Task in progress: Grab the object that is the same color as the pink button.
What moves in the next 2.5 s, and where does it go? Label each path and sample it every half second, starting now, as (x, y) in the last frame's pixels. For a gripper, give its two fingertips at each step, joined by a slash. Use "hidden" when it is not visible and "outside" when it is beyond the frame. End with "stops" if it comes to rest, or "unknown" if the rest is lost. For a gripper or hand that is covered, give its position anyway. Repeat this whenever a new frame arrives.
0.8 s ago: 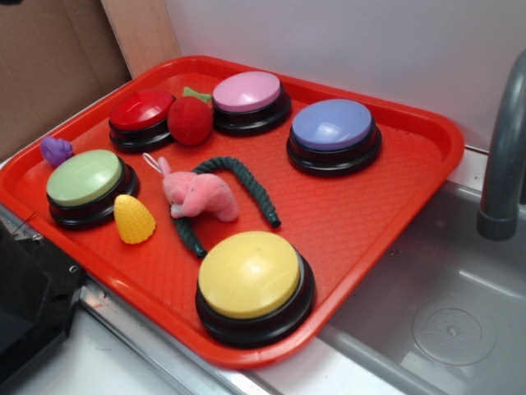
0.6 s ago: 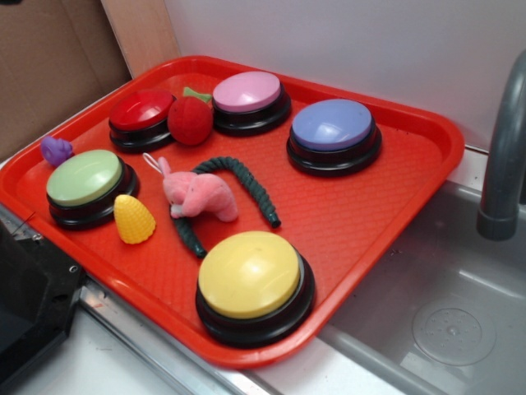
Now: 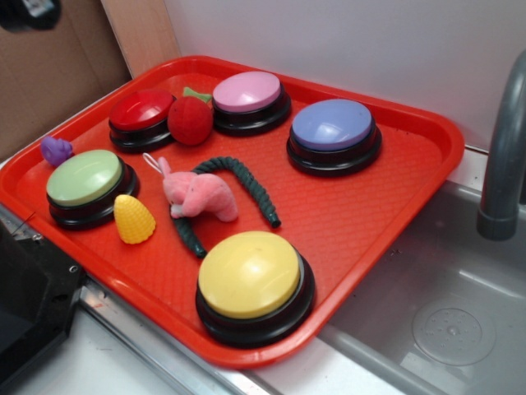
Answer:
pink plush bunny: (197, 193) (200, 194) (216, 194) (231, 195) (207, 162) (159, 90)
robot's right gripper: outside/(49, 24) (95, 119)/(170, 95) (194, 197)/(263, 178) (218, 216)/(272, 202) (205, 202)/(251, 193) (161, 105)/(204, 105)

